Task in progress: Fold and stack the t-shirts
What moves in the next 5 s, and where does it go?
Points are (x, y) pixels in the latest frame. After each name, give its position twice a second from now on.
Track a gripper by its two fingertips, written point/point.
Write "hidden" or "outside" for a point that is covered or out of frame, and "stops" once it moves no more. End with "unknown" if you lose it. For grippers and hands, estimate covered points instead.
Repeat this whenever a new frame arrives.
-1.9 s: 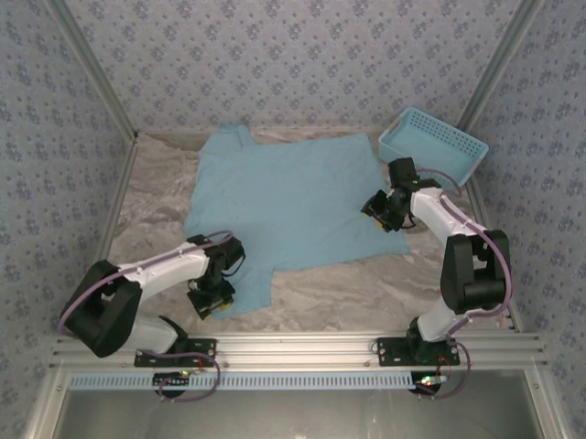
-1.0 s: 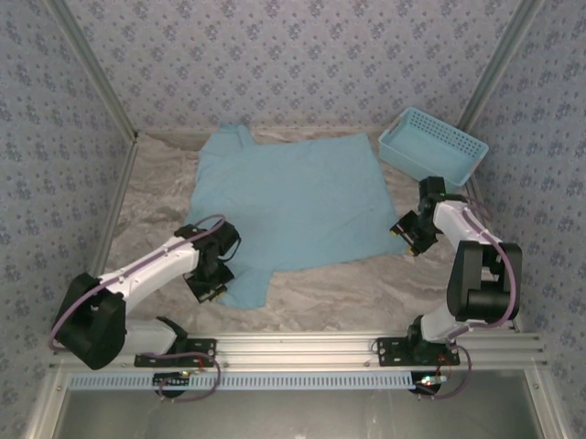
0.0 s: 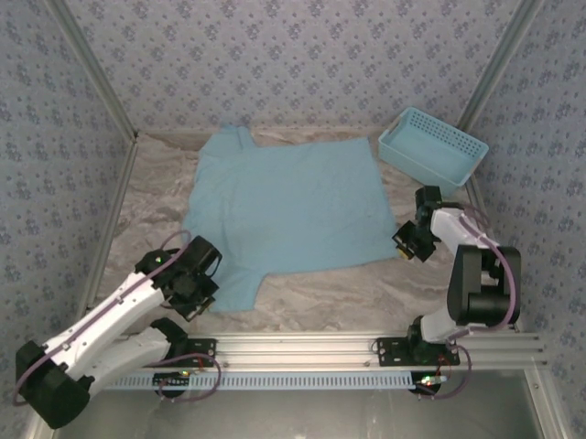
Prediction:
light blue t-shirt: (281, 211) (283, 212) (283, 193) (282, 191) (282, 190) (282, 190) (283, 189) (283, 189) (282, 189) (280, 205) (277, 220)
robot's left gripper: (206, 306)/(206, 306) (209, 261)/(210, 261) (206, 207)/(206, 207) (204, 193)/(204, 192) (202, 191)/(202, 191) (202, 183)/(202, 182) (181, 220)/(194, 208) (187, 247)/(193, 237) (185, 240)/(185, 240) (177, 254)/(177, 254) (170, 281)/(177, 271)
robot's right gripper: (402, 253)/(402, 253) (397, 253)/(398, 253) (392, 217)/(393, 217) (390, 208)/(391, 209) (388, 201)/(388, 201) (386, 196)/(386, 196) (387, 198)/(398, 208) (389, 224)/(400, 236) (387, 225)/(391, 230) (389, 240)/(389, 241) (387, 263)/(396, 271)

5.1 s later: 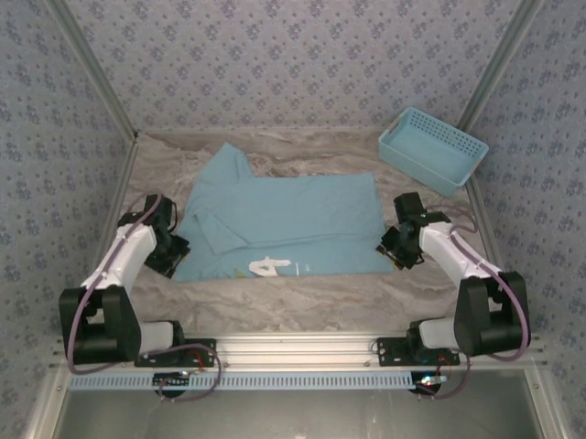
light blue t-shirt: (277, 223) (276, 224) (276, 224) (276, 224) (276, 224) (276, 224) (276, 224) (275, 228) (269, 247) stops
robot's left gripper: (173, 272)/(181, 261) (212, 257)/(218, 246) (219, 244)/(219, 243) (235, 220)/(235, 219) (247, 216)/(248, 215) (226, 212)/(237, 207) (225, 230)/(226, 228) (194, 257)/(195, 255) (183, 277)/(184, 275) (183, 189)/(190, 179) (209, 162)/(215, 152)
robot's right gripper: (382, 254)/(391, 262) (328, 218)/(338, 225) (327, 218)/(336, 225) (330, 216)/(338, 223) (328, 213)/(335, 220) (342, 215)/(349, 222) (352, 227)/(355, 230) (361, 246)/(365, 249) (357, 267)/(362, 271) (363, 204)/(372, 211) (363, 175)/(374, 182)

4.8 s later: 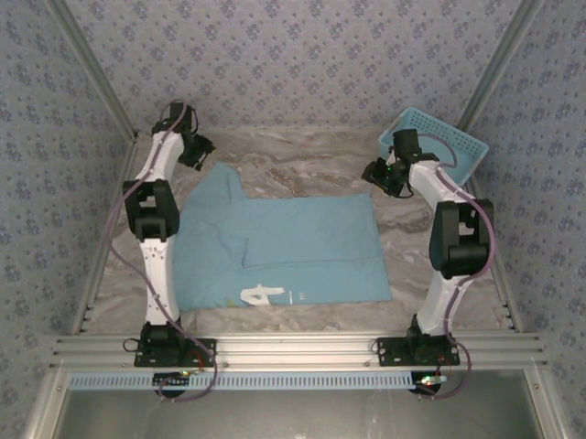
light blue t-shirt: (268, 249) (268, 249) (268, 249) (268, 249) (268, 249) (268, 249) (268, 249) (268, 248) (270, 248) (272, 256) (273, 263)
robot's left gripper: (203, 165)/(210, 155) (215, 169)/(221, 159) (216, 180)/(221, 173) (215, 179)/(216, 179) (211, 168)/(211, 167) (209, 168)/(210, 167) (210, 174)/(210, 173) (209, 169)/(209, 169) (202, 170)/(202, 170) (192, 224)/(192, 223) (180, 261)/(180, 260)
robot's right gripper: (365, 178)/(376, 186) (362, 173)/(373, 181) (362, 173)/(373, 180) (363, 173)/(374, 180) (362, 188)/(369, 192) (368, 195)/(370, 197) (363, 190)/(373, 195) (367, 194)/(367, 194) (368, 182)/(368, 183) (374, 206)/(374, 206) (384, 229)/(384, 229)

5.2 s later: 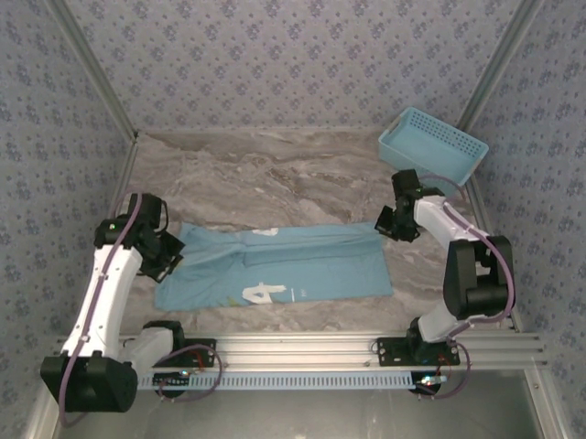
robot's left gripper: (175, 265)/(176, 265) (166, 285)/(167, 285) (171, 301)/(172, 300) (173, 305)/(174, 304) (174, 289)/(186, 273) (175, 245)/(185, 234) (173, 244)/(184, 234) (179, 242)/(190, 238) (183, 243)/(184, 243) (164, 241)/(165, 240) (163, 233)/(163, 232)
robot's right gripper: (385, 235)/(386, 235) (383, 245)/(384, 245) (385, 247)/(392, 250) (382, 247)/(389, 251) (372, 233)/(381, 239) (368, 223)/(379, 230) (368, 225)/(379, 231) (362, 227)/(373, 233) (361, 228)/(373, 232) (366, 230)/(374, 233) (369, 231)/(374, 233)

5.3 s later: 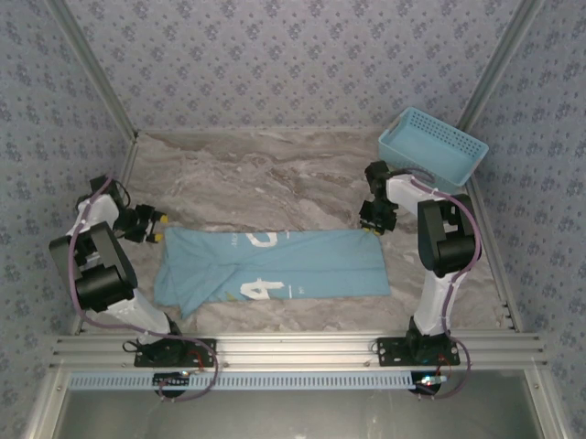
light blue t-shirt: (266, 266) (266, 265) (265, 264) (265, 263) (267, 263) (271, 263) (275, 263) (277, 261) (276, 246) stops
robot's left gripper: (162, 235)/(165, 224) (168, 237)/(172, 227) (159, 230)/(160, 229) (150, 237)/(154, 228) (171, 232)/(175, 226) (170, 249)/(171, 246) (175, 238)/(178, 233) (202, 240)/(205, 236) (193, 220)/(200, 212) (213, 240)/(223, 234) (222, 247)/(230, 243)
robot's right gripper: (369, 230)/(374, 232) (368, 230)/(373, 232) (369, 230)/(373, 231) (366, 228)/(374, 231) (368, 218)/(375, 221) (374, 239)/(377, 241) (380, 234)/(384, 236) (365, 241)/(370, 243) (364, 216)/(373, 220) (323, 204)/(334, 209) (321, 203)/(332, 208)

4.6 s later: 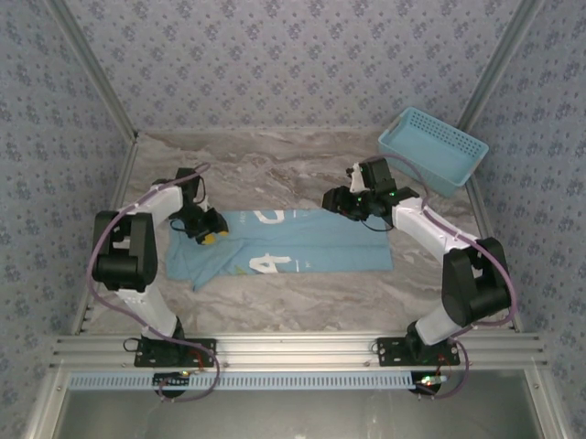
robot's left gripper: (215, 241)/(225, 235) (223, 247)/(229, 244) (234, 253)/(236, 252) (241, 276)/(251, 271) (236, 258)/(243, 253) (249, 271)/(255, 268) (183, 260)/(191, 250) (182, 255)/(189, 247) (184, 254)/(191, 247) (183, 258)/(191, 251) (188, 254)/(194, 249)
robot's right gripper: (323, 204)/(334, 209) (321, 203)/(332, 208) (321, 204)/(332, 208) (323, 207)/(333, 211) (323, 207)/(333, 212) (324, 210)/(333, 214) (308, 211)/(317, 215) (296, 213)/(304, 217) stops

